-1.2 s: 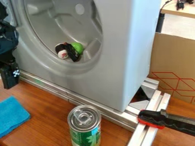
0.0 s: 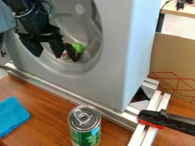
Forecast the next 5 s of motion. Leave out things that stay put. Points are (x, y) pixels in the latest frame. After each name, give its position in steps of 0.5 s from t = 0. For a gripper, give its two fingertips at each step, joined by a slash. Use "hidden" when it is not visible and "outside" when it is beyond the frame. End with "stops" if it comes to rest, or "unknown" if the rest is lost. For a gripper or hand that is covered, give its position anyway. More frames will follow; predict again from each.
small black packet: (72, 52) (72, 52) (72, 52) (72, 52) (70, 52) (67, 52) (65, 52) (46, 65) (28, 88) (17, 112) hidden
black robot gripper: (38, 56)/(58, 58) (49, 51)/(70, 47) (55, 55)/(75, 52) (58, 59)/(77, 56) (61, 59)/(73, 59) (61, 60)/(69, 61) (59, 62)/(68, 62) (37, 71)/(46, 73) (16, 92)/(25, 96) (5, 116)/(12, 120) (1, 127)/(4, 131)

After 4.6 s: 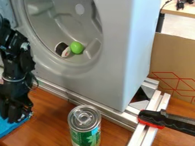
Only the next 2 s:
black robot gripper: (4, 119)/(12, 123) (1, 129)/(2, 133) outside outside outside

